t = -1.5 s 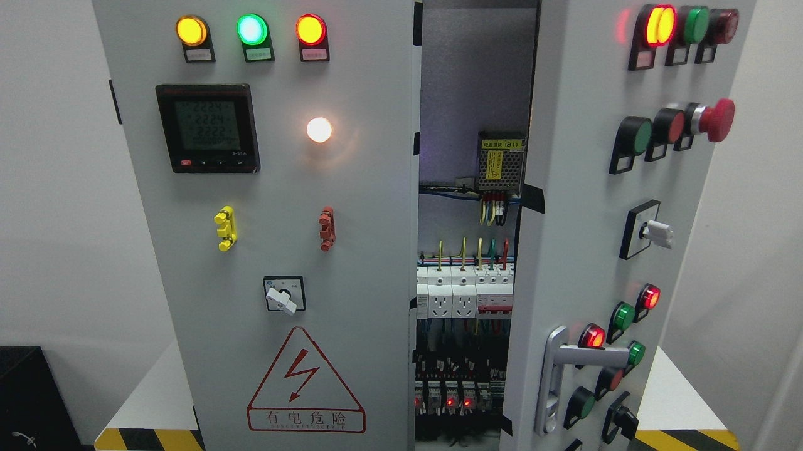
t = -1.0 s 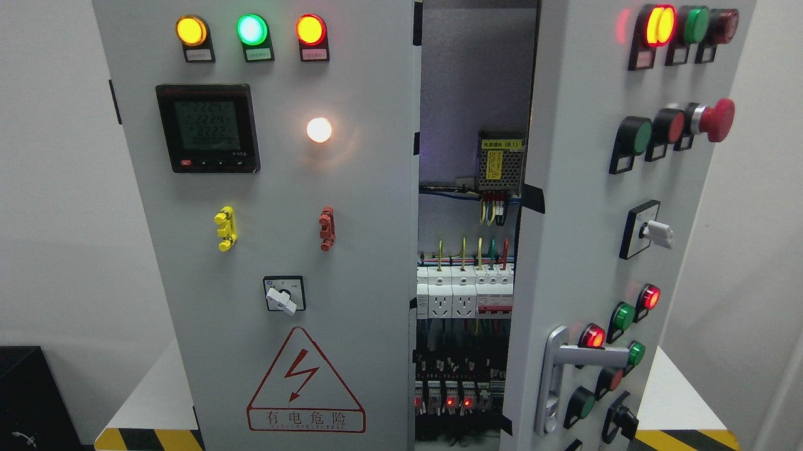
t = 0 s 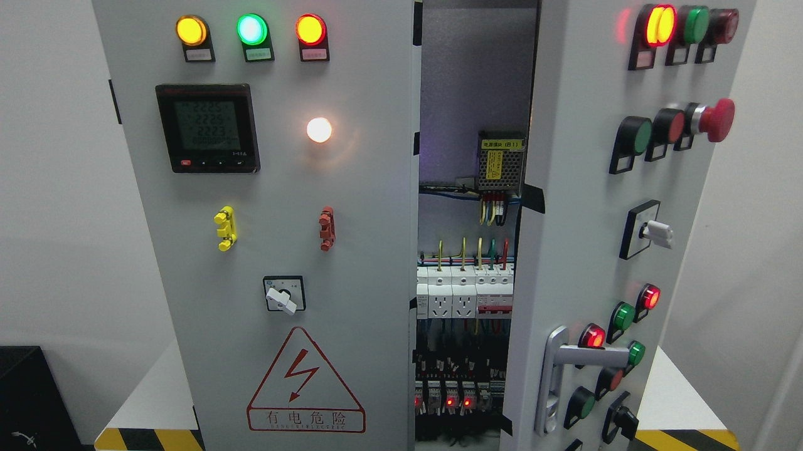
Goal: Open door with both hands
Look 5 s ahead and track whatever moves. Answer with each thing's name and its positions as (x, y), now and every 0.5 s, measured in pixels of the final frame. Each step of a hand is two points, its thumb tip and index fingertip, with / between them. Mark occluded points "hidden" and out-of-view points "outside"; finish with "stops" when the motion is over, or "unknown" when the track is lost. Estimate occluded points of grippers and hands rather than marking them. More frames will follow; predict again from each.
grey cabinet door with handle and push buttons: (617, 218) (617, 218) (617, 218) (617, 218) (617, 218) (617, 218) (617, 218) (617, 218) (617, 218) (617, 218) (646, 218)
left robot hand: outside outside outside outside (335, 446)/(404, 422) (336, 375)/(417, 353) (324, 291)/(425, 273) (338, 202)/(451, 201) (391, 155)/(505, 169) (453, 153)/(537, 180) (516, 160)/(592, 195)

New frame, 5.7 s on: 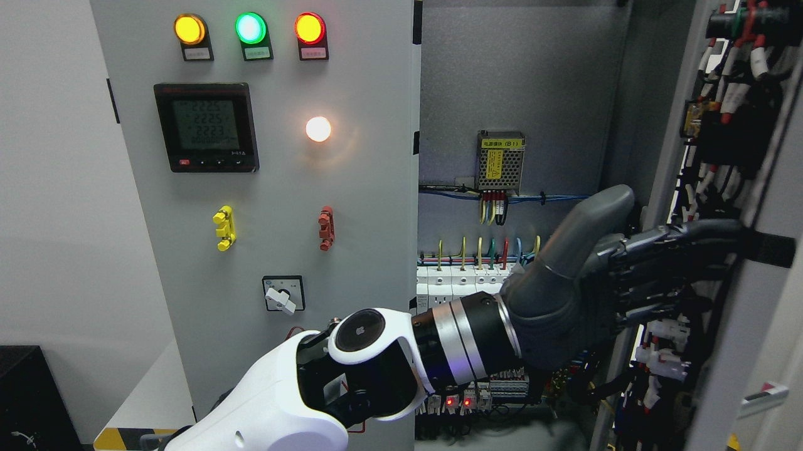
grey cabinet door with handle and push buttons: (720, 231) (733, 243) (736, 246) stops
left robot hand: (627, 190)/(740, 227) (748, 198)/(802, 243) (802, 213)/(802, 267) (802, 257)/(802, 298) (802, 263)/(802, 302) (802, 269)/(802, 305) (802, 268)/(802, 305) (724, 258)/(773, 300) (567, 313)/(649, 350) (460, 372)/(540, 402) outside

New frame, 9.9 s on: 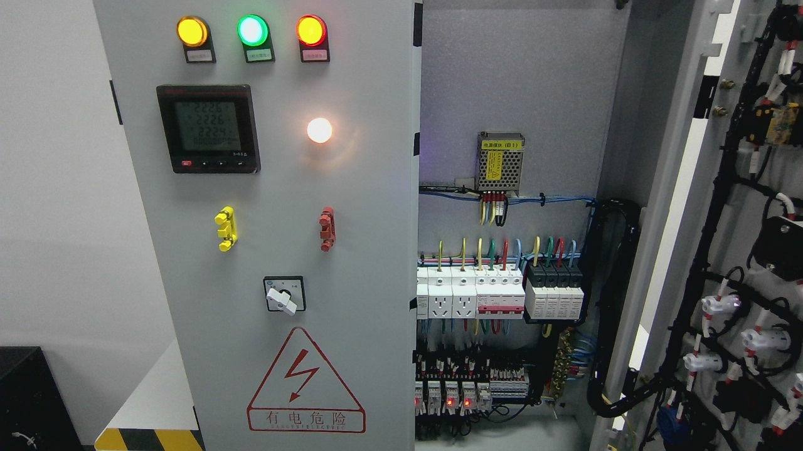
right robot hand: outside outside outside outside outside outside (524, 371)/(491, 311) (498, 321)/(470, 276) (480, 283)/(454, 250) (469, 262)/(444, 237) (461, 248)/(434, 232)

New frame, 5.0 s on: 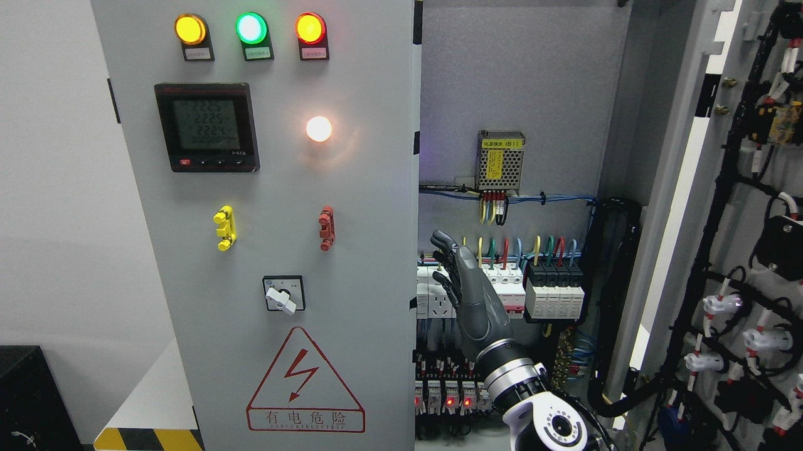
right robot hand: (460, 248)/(434, 232) (462, 245)/(432, 230) (464, 243)/(430, 229) (467, 240)/(430, 228) (469, 238)/(429, 227) (470, 238)/(427, 228) (467, 238)/(422, 227) (462, 234)/(415, 226) (460, 227)/(411, 222) (463, 224)/(410, 220) (466, 223)/(409, 220)

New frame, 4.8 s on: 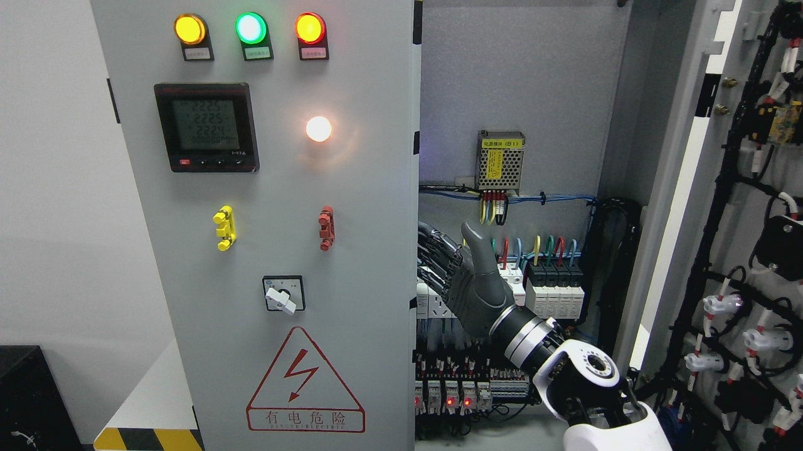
grey cabinet door with meter and warning sign: (280, 213) (280, 213) (280, 213) (280, 213) (280, 213) (278, 213) (273, 213) (271, 213) (271, 213) (267, 213) (256, 213)
right robot hand: (465, 223)/(409, 219) (468, 223)/(409, 220) (469, 221)/(408, 219) (464, 221)/(406, 222) (460, 221)/(405, 223) (459, 220)/(403, 223) (456, 223)/(399, 226) (452, 237)/(391, 239) (437, 250)/(381, 255) (417, 259)/(367, 270) (399, 274)/(348, 285)

